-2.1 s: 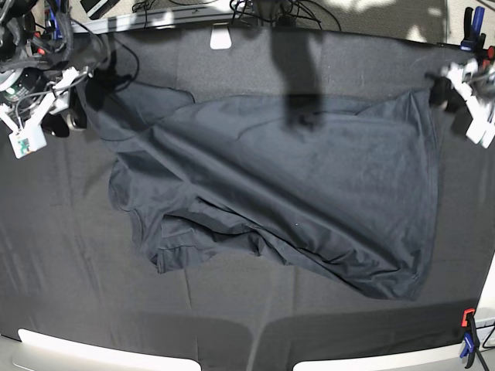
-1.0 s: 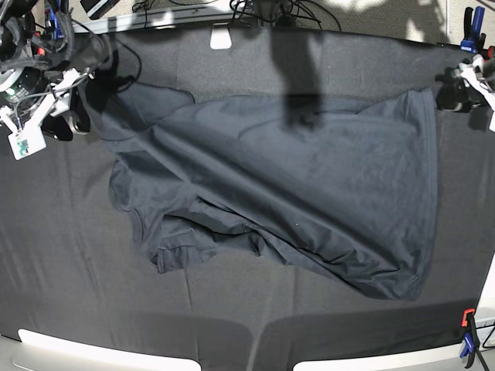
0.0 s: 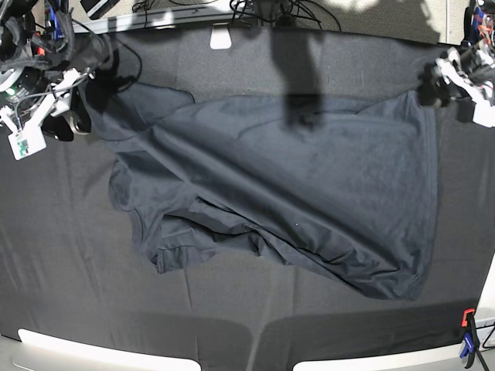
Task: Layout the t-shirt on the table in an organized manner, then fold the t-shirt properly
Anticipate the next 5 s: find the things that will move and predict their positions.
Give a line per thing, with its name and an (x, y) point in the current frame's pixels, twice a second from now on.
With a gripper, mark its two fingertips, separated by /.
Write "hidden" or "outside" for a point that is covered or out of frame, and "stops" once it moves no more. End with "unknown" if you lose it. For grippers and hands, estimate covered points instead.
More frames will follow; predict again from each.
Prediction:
dark gray t-shirt: (280, 179) (280, 179) (280, 179) (280, 179) (280, 179) (280, 179) (282, 180) (286, 178) (284, 193) (276, 221) (268, 268)
robot's left gripper: (432, 107)/(421, 106) (423, 106)/(414, 105) (423, 106)/(412, 105) (416, 109)/(415, 109) (416, 110)/(415, 110) (416, 110)/(415, 110) (416, 110)/(415, 110) (426, 121)/(425, 121) (486, 205)/(486, 205) (411, 281)/(411, 281) outside
robot's right gripper: (85, 133)/(71, 140) (94, 136)/(80, 144) (99, 135)/(85, 143) (99, 130)/(86, 138) (104, 84)/(82, 97) (94, 75)/(73, 83) (132, 79)/(112, 90) (115, 100)/(115, 101) (61, 181)/(61, 182) (86, 226)/(86, 227) (89, 330)/(89, 330)

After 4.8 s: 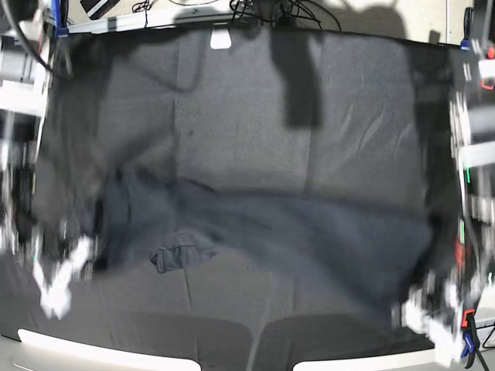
dark gray t-shirt: (272, 238) (263, 314) (277, 332) (307, 311) (331, 295) stops
robot's left gripper: (397, 335)/(397, 335) outside outside (459, 312)/(459, 312) (435, 279)/(435, 279) (424, 283)/(424, 283) (424, 282)/(424, 282) (424, 282)/(424, 282) (424, 283)/(424, 283) (424, 281)/(424, 281) (433, 280)/(433, 280)
robot's right gripper: (100, 273)/(100, 274) outside (68, 338)/(68, 338) (69, 273)/(69, 273) (132, 227)/(131, 227) (219, 269)/(200, 270) (221, 259)/(204, 256) (225, 259)/(225, 259) (236, 285)/(236, 286) (241, 256)/(224, 262) (232, 266)/(231, 267)

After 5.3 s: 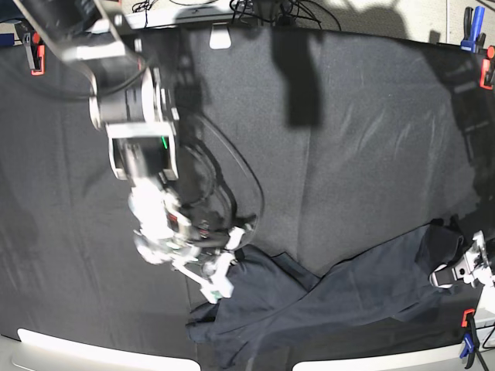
dark gray t-shirt: (333, 295) (298, 261) (278, 207) (275, 176) (272, 172) stops
robot's left gripper: (434, 281)/(433, 281) (431, 261)/(431, 261) (457, 177)/(456, 177) (477, 143)/(477, 143) (479, 137)/(477, 137) (467, 200)/(465, 201) (388, 220)/(385, 221) (371, 214)/(367, 214) stops
robot's right gripper: (236, 259)/(235, 259) (156, 199)/(156, 199) (83, 115)/(82, 115) (62, 65)/(61, 66) (71, 65)/(57, 71) (77, 187)/(61, 195) (155, 286)/(140, 290) (180, 304)/(165, 307) (181, 274)/(167, 280) (164, 291)/(164, 291) (161, 315)/(154, 318)

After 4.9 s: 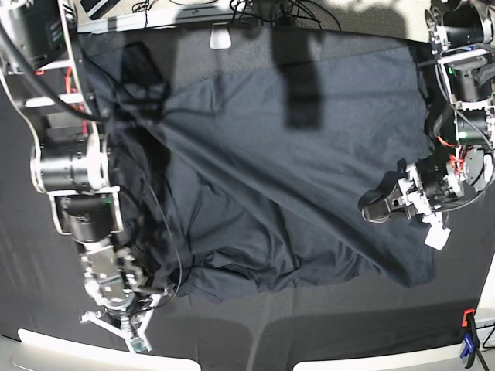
dark gray t-shirt: (271, 170) (271, 170) (271, 170) (271, 170) (271, 170) (271, 170) (271, 170) (271, 169) (257, 162) stops
robot's left gripper: (371, 214)/(368, 214) (370, 212)/(367, 212) (370, 211)/(367, 212) (362, 212)/(359, 212) (359, 212)/(356, 212) (360, 212)/(357, 212) (365, 209)/(360, 209) (364, 209)/(360, 209) (363, 200)/(358, 200) (389, 191)/(384, 189) (430, 119)/(425, 118)
robot's right gripper: (138, 323)/(138, 323) (185, 293)/(172, 302) (169, 288)/(169, 288) (111, 333)/(110, 334) (109, 239)/(100, 241) (113, 162)/(105, 164) (137, 158)/(134, 159) (112, 117)/(111, 117) (75, 83)/(73, 84) (66, 135)/(60, 138) (57, 187)/(51, 190)

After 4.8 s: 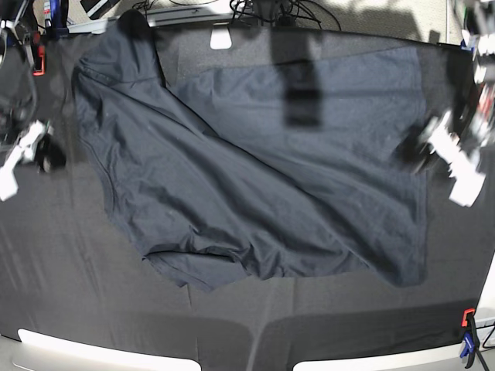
dark gray t-shirt: (256, 161) (256, 161) (256, 161) (262, 154) (263, 152) (263, 151) (263, 151) (263, 151) (263, 158) (263, 163) (263, 164)
robot's left gripper: (415, 153)/(411, 152) (425, 79)/(419, 78) (404, 66)/(402, 66) (444, 73)/(444, 73) (455, 72)/(455, 72) stops
robot's right gripper: (59, 174)/(52, 176) (65, 188)/(58, 191) (64, 190)/(58, 192) (64, 190)/(58, 192) (68, 195)/(61, 198) (172, 256)/(154, 271) (157, 252)/(143, 267) (169, 248)/(160, 258) (156, 320)/(156, 321) outside (143, 326)/(126, 331)

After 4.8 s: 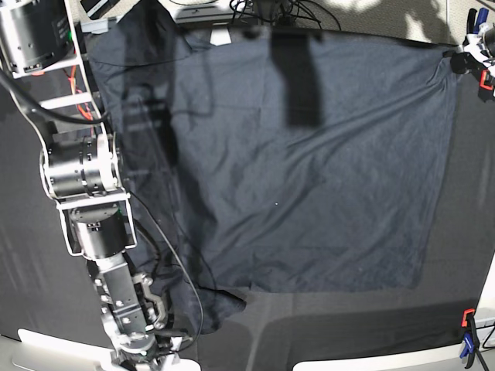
dark gray t-shirt: (263, 164) (262, 164) (261, 164) (258, 165) (255, 165) stops
robot's left gripper: (456, 72)/(456, 72) (456, 72)/(456, 72) (456, 73)/(456, 73) (457, 73)/(456, 73) (457, 73)/(457, 73) (457, 73)/(457, 73) (456, 75)/(456, 75) (452, 75)/(452, 75) (452, 93)/(452, 93) (452, 97)/(452, 97) (452, 97)/(452, 97)
robot's right gripper: (160, 369)/outside (119, 282)/(104, 286) (125, 250)/(110, 252) (122, 241)/(118, 242) (89, 252)/(88, 252) (73, 281)/(62, 283) (108, 229)/(97, 236) (78, 152)/(66, 156) (59, 87)/(47, 88) (96, 70)/(75, 72) (124, 68)/(106, 71)

